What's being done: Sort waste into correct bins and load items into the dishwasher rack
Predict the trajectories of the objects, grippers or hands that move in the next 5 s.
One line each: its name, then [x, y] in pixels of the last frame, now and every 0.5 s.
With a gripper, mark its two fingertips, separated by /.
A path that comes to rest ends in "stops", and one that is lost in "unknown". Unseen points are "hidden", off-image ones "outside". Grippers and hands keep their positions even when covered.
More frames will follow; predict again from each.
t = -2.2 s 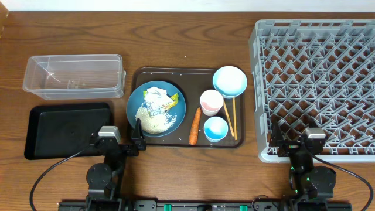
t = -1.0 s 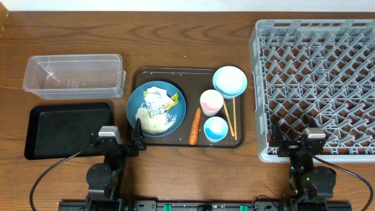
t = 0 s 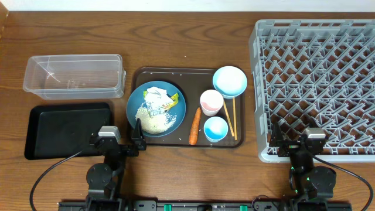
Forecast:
crumpled white napkin: [158, 97] [158, 97] [158, 97] [158, 97] [158, 97] [158, 97] [157, 95] [146, 78] [119, 79] hidden [104, 81]
robot's left gripper: [109, 120]/[139, 120] [109, 120]/[139, 120] [109, 119]/[138, 116] [114, 114]/[143, 109] [117, 91]/[145, 85] [136, 98]/[160, 89] [149, 97]/[155, 94] [144, 80]/[144, 80] [92, 65]/[100, 58] [131, 85]/[144, 77] [138, 96]/[152, 89]
robot's right gripper: [276, 120]/[308, 119] [276, 120]/[308, 119] [280, 114]/[310, 116] [281, 88]/[314, 88] [276, 81]/[308, 81] [275, 84]/[306, 84] stops

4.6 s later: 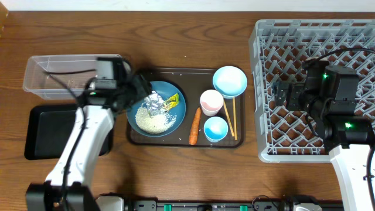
yellow and silver foil wrapper: [160, 103] [160, 103] [162, 105] [153, 81] [151, 73] [153, 72] [153, 73] [158, 74] [155, 72] [126, 61] [102, 67]
robot's left gripper: [138, 95]/[152, 87] [138, 97]/[153, 90] [147, 92]/[147, 92] [137, 72]/[138, 71] [98, 64]/[102, 61] [127, 60]/[141, 56] [134, 55]/[151, 51] [141, 60]/[153, 57] [149, 60]/[150, 60] [113, 35]/[113, 35] [70, 60]/[79, 55]

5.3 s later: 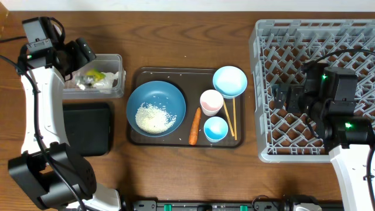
yellow and silver foil wrapper: [89, 78] [82, 79] [79, 79] stops
pink cup: [212, 103] [212, 103] [212, 103] [212, 103] [210, 97] [195, 74] [197, 61] [205, 63] [212, 66] [218, 69] [234, 64]
robot's left gripper: [64, 67]/[90, 52] [131, 65]/[160, 60] [179, 88]/[206, 90] [199, 101]/[207, 102] [204, 100]/[204, 100] [183, 80]/[184, 80] [188, 65]/[188, 64] [195, 68]/[195, 67] [210, 77]/[210, 77] [209, 76]/[209, 76] [201, 73]/[203, 73]
robot's right gripper: [274, 88]/[306, 88] [274, 87]/[306, 88] [274, 88]/[306, 88] [274, 91]/[305, 92] [274, 91]/[305, 92] [273, 88]/[304, 88] [234, 93]/[248, 71] [214, 93]/[222, 62] [210, 89]/[216, 62] [211, 84]/[215, 66] [217, 78]/[222, 65]

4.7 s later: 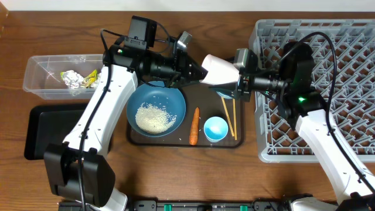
pink cup: [220, 70] [243, 59] [308, 74] [370, 93] [369, 115] [362, 124] stops
light blue cup: [216, 129] [216, 129] [216, 129] [216, 129] [216, 129] [216, 129] [216, 129] [216, 129] [216, 129] [213, 129] [207, 108]
robot's left gripper: [208, 76]/[209, 75] [183, 70]/[184, 69] [165, 66]/[166, 66] [163, 66]/[164, 66] [162, 69]/[163, 69] [162, 70]/[163, 69] [164, 71]/[166, 70] [186, 77]/[194, 76] [195, 114]/[206, 115] [198, 126]/[206, 128] [200, 121]/[200, 121]
robot's right gripper: [211, 83]/[215, 66] [237, 69]/[246, 60] [304, 84]/[319, 88] [363, 101]/outside [366, 114]/outside [359, 112]/outside [360, 85]/outside [313, 74]/[335, 81] [299, 77]/[324, 82] stops

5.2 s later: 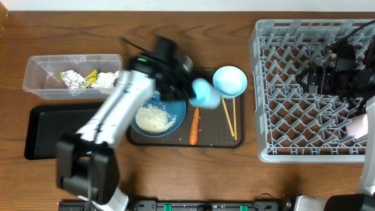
light blue cup: [204, 94] [202, 67] [202, 65] [211, 59] [239, 47] [311, 55] [374, 90] hidden hidden [371, 104] [369, 109]
robot's left gripper: [195, 96]/[196, 96] [193, 73]/[193, 72] [194, 73]/[194, 73] [192, 72]/[193, 71] [179, 75]/[187, 70] [153, 75]/[164, 71] [151, 76]/[163, 72] stops
robot's right gripper: [298, 78]/[321, 80] [243, 83]/[253, 61] [207, 81]/[210, 53] [201, 73]/[203, 57] [221, 59]/[227, 49] [325, 65]/[338, 69] outside outside outside outside [372, 58]/outside

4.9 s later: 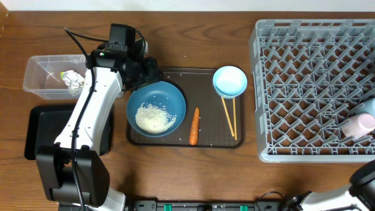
light blue bowl: [230, 81] [230, 81] [230, 81] [229, 82] [227, 82] [223, 83] [218, 85] [213, 87] hidden hidden hidden
robot's left gripper: [150, 79]/[162, 74] [147, 81]/[160, 77] [135, 92]/[149, 88] stops
robot's right gripper: outside [283, 45]/[302, 48] [225, 62]/[248, 54] [225, 72]/[247, 66] [227, 79]/[247, 75] [227, 85]/[237, 84] [226, 87]/[234, 86] [226, 87]/[226, 87] [232, 68]/[232, 68] [306, 33]/[306, 33] outside

